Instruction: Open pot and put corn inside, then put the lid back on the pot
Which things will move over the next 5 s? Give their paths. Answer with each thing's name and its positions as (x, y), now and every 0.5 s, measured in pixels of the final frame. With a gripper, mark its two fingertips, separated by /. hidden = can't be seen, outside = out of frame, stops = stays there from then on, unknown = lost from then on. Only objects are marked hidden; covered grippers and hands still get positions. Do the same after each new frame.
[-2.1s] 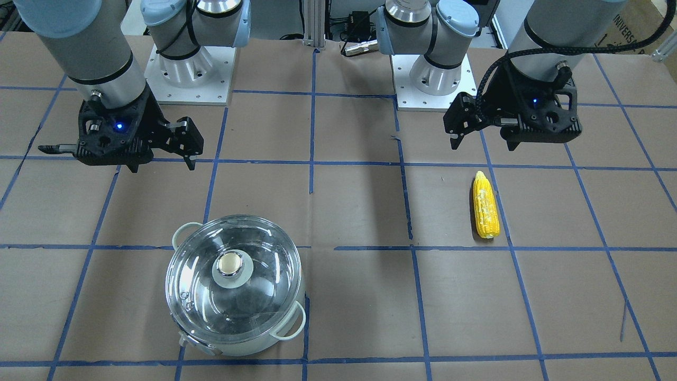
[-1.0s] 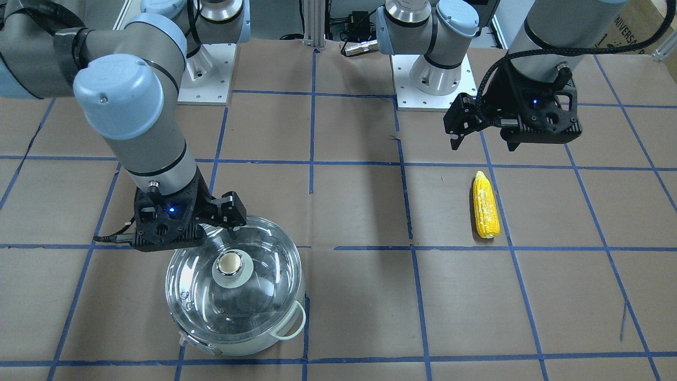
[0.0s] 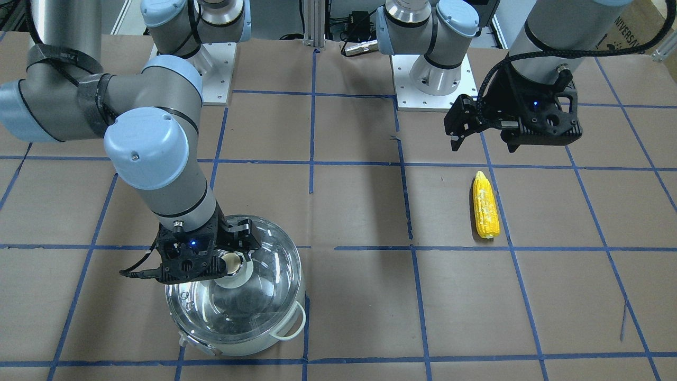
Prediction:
glass pot lid: (234, 278) (234, 278) (233, 277) (224, 264) (214, 251) (202, 236) (166, 208) (157, 193) (150, 184) (145, 189) (128, 199)
yellow corn cob: (486, 205) (486, 205) (486, 205) (486, 205) (486, 205) (486, 205) (486, 205) (486, 205) (486, 205) (480, 207) (452, 214)
robot's left gripper: (507, 148)/(456, 147) (507, 149)/(456, 148) (507, 150)/(455, 149) (508, 150)/(457, 149) (509, 154)/(459, 153) (516, 194)/(472, 190) (510, 217)/(472, 212) (508, 218)/(474, 211) (497, 213)/(468, 208) (492, 212)/(477, 210) (462, 216)/(451, 215)
robot's right gripper: (247, 257)/(198, 264) (252, 259)/(205, 266) (246, 265)/(213, 270) (242, 265)/(216, 269) (235, 250)/(207, 253) (206, 212)/(177, 215) (164, 185)/(136, 187) (164, 170)/(137, 171) (159, 172)/(133, 173) (156, 175)/(129, 177) (130, 178)/(100, 179)

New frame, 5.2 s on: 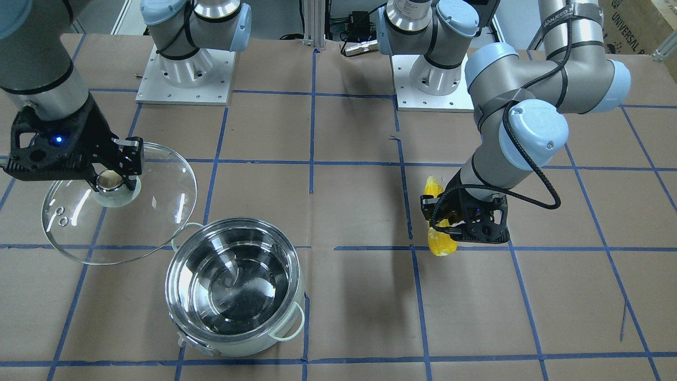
glass pot lid: (120, 203) (123, 204) (124, 204) (125, 203) (128, 205) (136, 209) (170, 232) (226, 270) (229, 273) stops
yellow corn cob: (439, 217) (384, 234) (330, 253) (274, 272) (243, 285) (246, 288) stops
robot's left gripper: (444, 224)/(433, 223) (374, 247)/(361, 246) (290, 268)/(276, 268) (248, 280)/(235, 280) (264, 284)/(227, 284) (310, 279)/(258, 275) (427, 227)/(375, 220) (499, 157)/(447, 154) (505, 133)/(453, 134) (503, 136)/(451, 137) (504, 139)/(453, 139)
robot's right gripper: (132, 185)/(102, 186) (136, 189)/(106, 190) (136, 187)/(106, 188) (137, 187)/(107, 189) (136, 185)/(105, 187) (139, 188)/(109, 190) (178, 210)/(148, 213) (242, 257)/(213, 261) (249, 272)/(222, 277) (245, 263)/(218, 268) (245, 258)/(218, 263)

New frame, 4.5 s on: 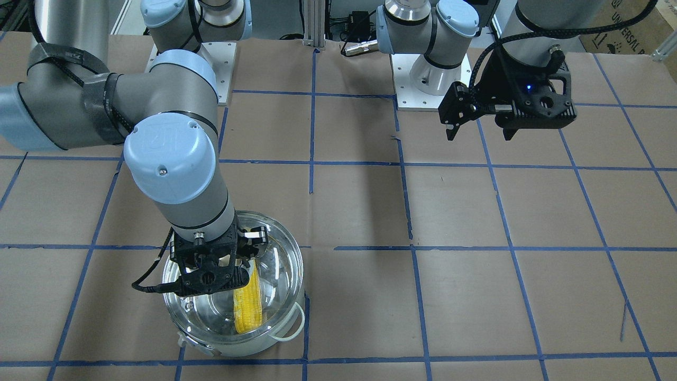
robot's right gripper: (245, 262)/(218, 267) (245, 258)/(218, 263) (246, 259)/(219, 263) (245, 264)/(218, 268) (242, 266)/(215, 270) (246, 271)/(211, 277) (249, 268)/(207, 275) (244, 228)/(190, 235) (229, 172)/(176, 178) (221, 144)/(169, 149) (204, 141)/(150, 144)

